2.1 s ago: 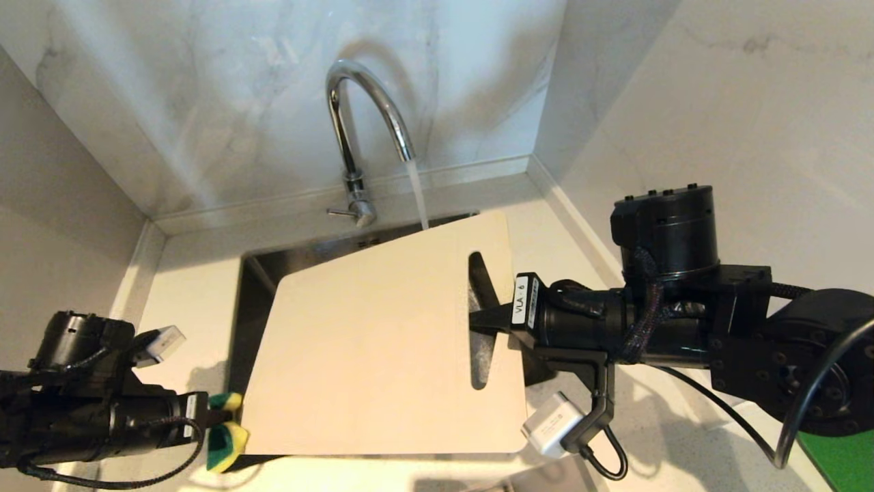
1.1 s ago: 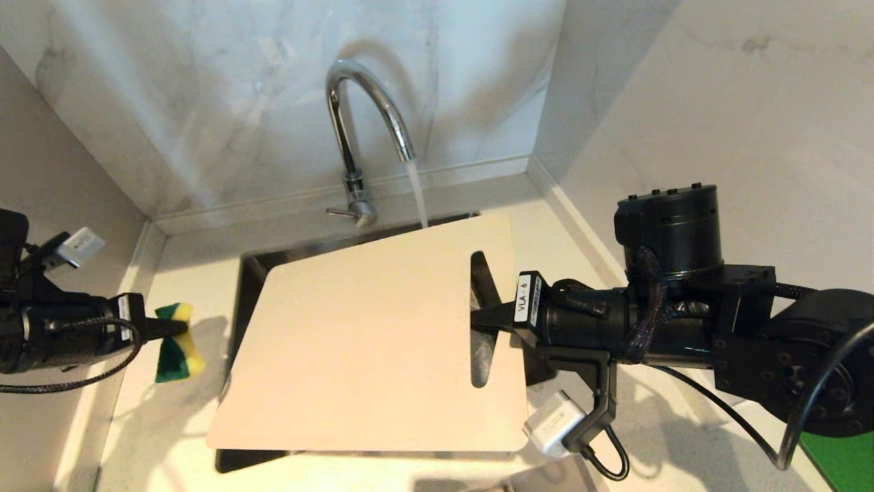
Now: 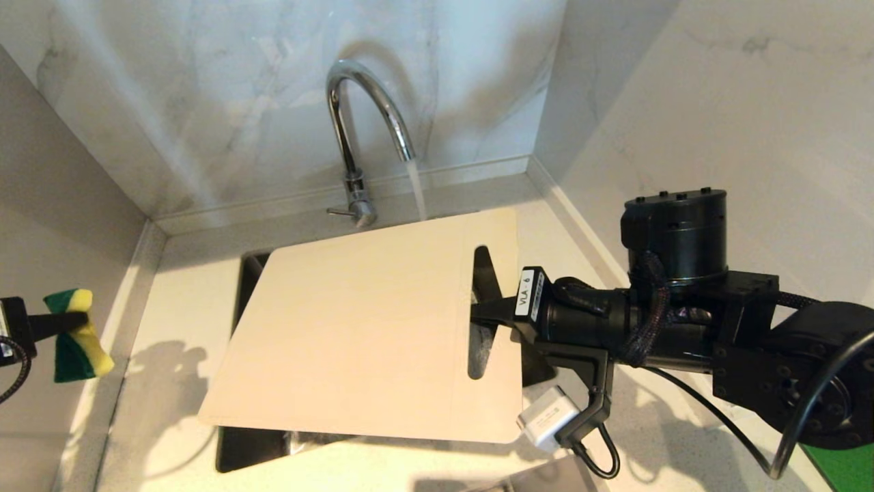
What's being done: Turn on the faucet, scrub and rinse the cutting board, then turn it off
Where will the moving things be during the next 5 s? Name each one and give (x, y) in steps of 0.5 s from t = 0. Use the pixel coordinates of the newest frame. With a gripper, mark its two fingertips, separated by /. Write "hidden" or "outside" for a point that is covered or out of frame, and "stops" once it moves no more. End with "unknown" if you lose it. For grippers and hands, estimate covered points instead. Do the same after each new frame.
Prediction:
beige cutting board: (377, 331) (377, 331) (378, 331) (378, 331) (379, 331) (380, 331) (382, 333) (390, 337) (406, 346) (439, 344) (509, 343)
green and yellow sponge: (79, 336) (86, 344) (92, 353) (97, 364) (105, 384) (114, 401) (116, 405) (116, 406) (122, 402) (126, 404) (132, 400)
robot's left gripper: (77, 324)/(79, 324) (79, 328)/(80, 328) (92, 337)/(93, 336) (97, 349)/(99, 348) (104, 370)/(106, 370) (118, 391)/(120, 391) (119, 393)/(120, 393) (119, 393)/(121, 393) (124, 390)/(126, 390) (130, 390)/(132, 390) (133, 390)/(135, 389)
robot's right gripper: (472, 316)/(468, 312) (473, 318)/(469, 314) (474, 316)/(471, 313) (474, 316)/(471, 313) (475, 317)/(471, 313) (475, 317)/(472, 313) (480, 318)/(476, 314) (486, 321)/(483, 317) (506, 329)/(503, 324) (536, 326)/(533, 322) (594, 337)/(591, 332)

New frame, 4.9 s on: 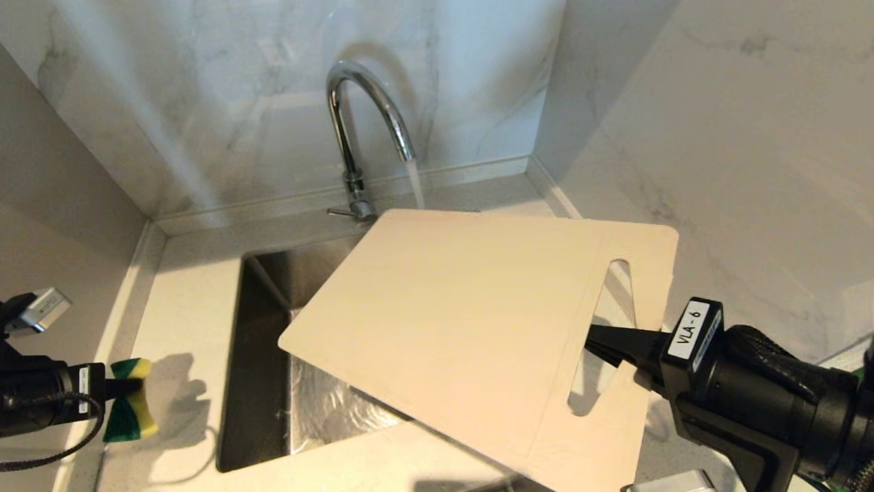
beige cutting board: (503, 342) (549, 349) (596, 356) (636, 362) (647, 359) (640, 364) (627, 367) (614, 372) (605, 370) (598, 365) (594, 368)
green and yellow sponge: (131, 400) (134, 398) (138, 397) (141, 395) (142, 394) (147, 390) (149, 391) (151, 395) stops
robot's left gripper: (133, 389)/(134, 389) (134, 390)/(135, 389) (140, 385)/(141, 385) (145, 384)/(146, 384) (146, 384)/(148, 384) (149, 380)/(150, 379) (150, 381)/(152, 381) (153, 387)/(155, 387) stops
robot's right gripper: (586, 338)/(584, 332) (643, 345)/(641, 339) (696, 382)/(694, 375) (703, 393)/(702, 386) (728, 397)/(727, 390) (720, 406)/(719, 398) (710, 413)/(709, 405) (699, 466)/(698, 456) (680, 468)/(680, 457) (669, 472)/(669, 461) (664, 485)/(663, 473)

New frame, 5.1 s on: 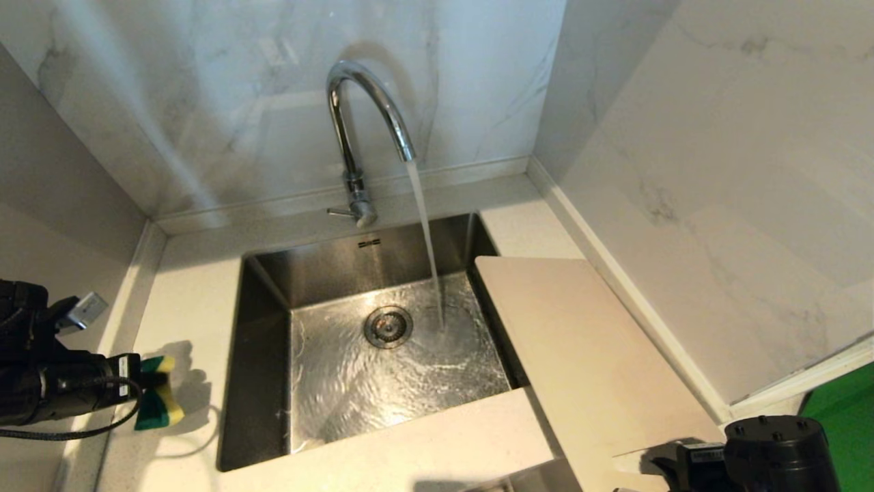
beige cutting board: (594, 369) (589, 368) (579, 363) (574, 364) stops
robot's right gripper: (664, 486)/(663, 474) (658, 488)/(656, 476) (645, 482)/(643, 470) (636, 480)/(635, 468) (636, 481)/(635, 469) (637, 484)/(635, 472) (638, 484)/(636, 472) (638, 481)/(637, 469) (638, 481)/(637, 469) outside/(631, 451) outside/(631, 440)

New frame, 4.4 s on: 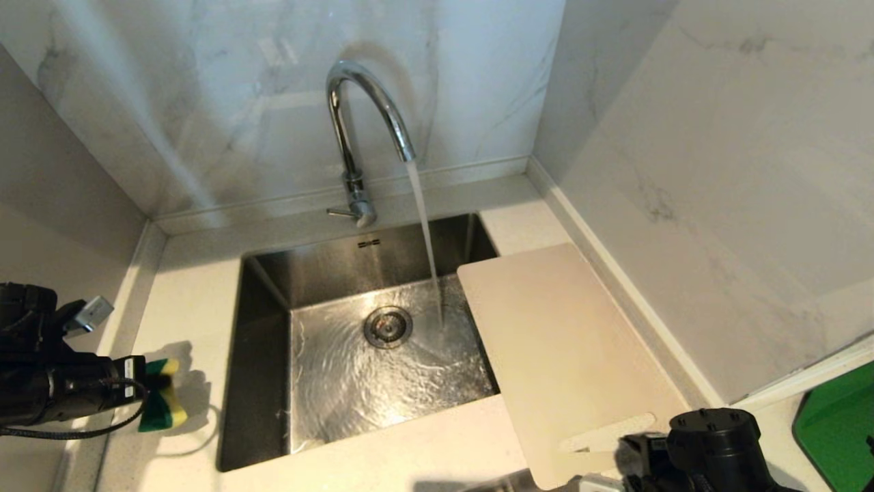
robot's right gripper: outside/(632, 455) outside/(631, 441) (627, 446)/(627, 443) (630, 433)/(630, 431) (639, 397)/(640, 396) (693, 339)/(694, 338) (765, 333)/(767, 333) (800, 354)/(801, 354) (862, 378)/(864, 378) outside outside

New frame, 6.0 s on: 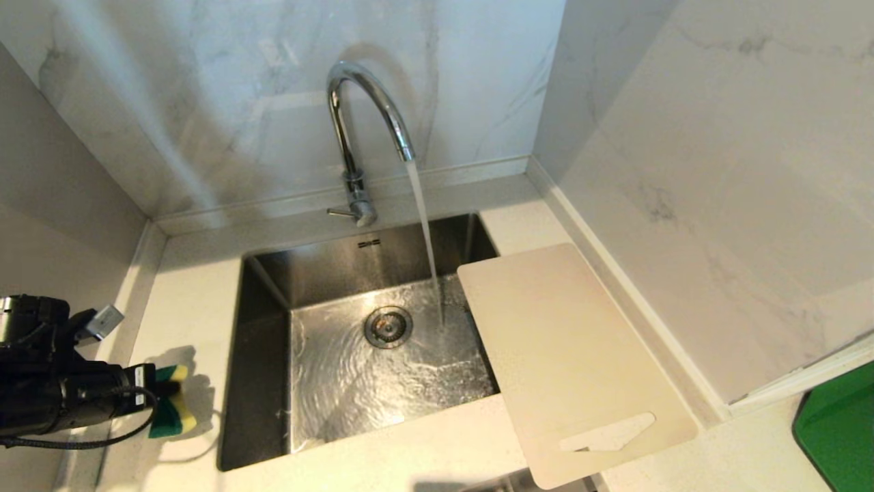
green and yellow sponge: (172, 402) (170, 405) (168, 409) (164, 412) (159, 417) (166, 425) stops
robot's left gripper: (172, 392)/(174, 392) (182, 397)/(183, 397) (172, 398)/(173, 398) (168, 402)/(170, 402) (161, 407)/(163, 407) (174, 418)/(176, 417) (173, 420)/(187, 418) (150, 409)/(197, 402) (133, 388)/(194, 380) (153, 379)/(180, 376) (181, 358)/(182, 358)

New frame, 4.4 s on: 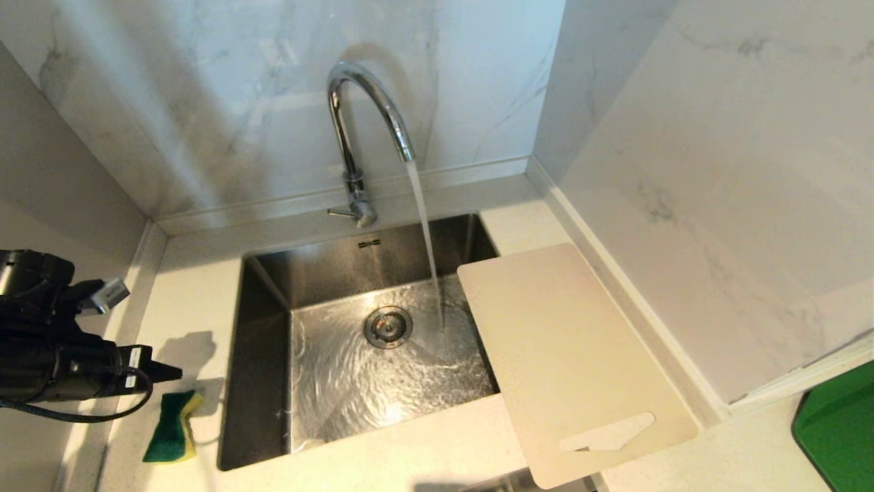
robot's left gripper: (142, 381)/(178, 377) (178, 361)/(179, 361) (200, 349)/(201, 349) (243, 318)/(244, 318) (301, 281)/(303, 281) (358, 251)/(359, 251) (366, 224)/(367, 224) (364, 217)/(364, 217) (359, 210)/(360, 210) (348, 200)/(349, 200) (343, 201)/(343, 201)

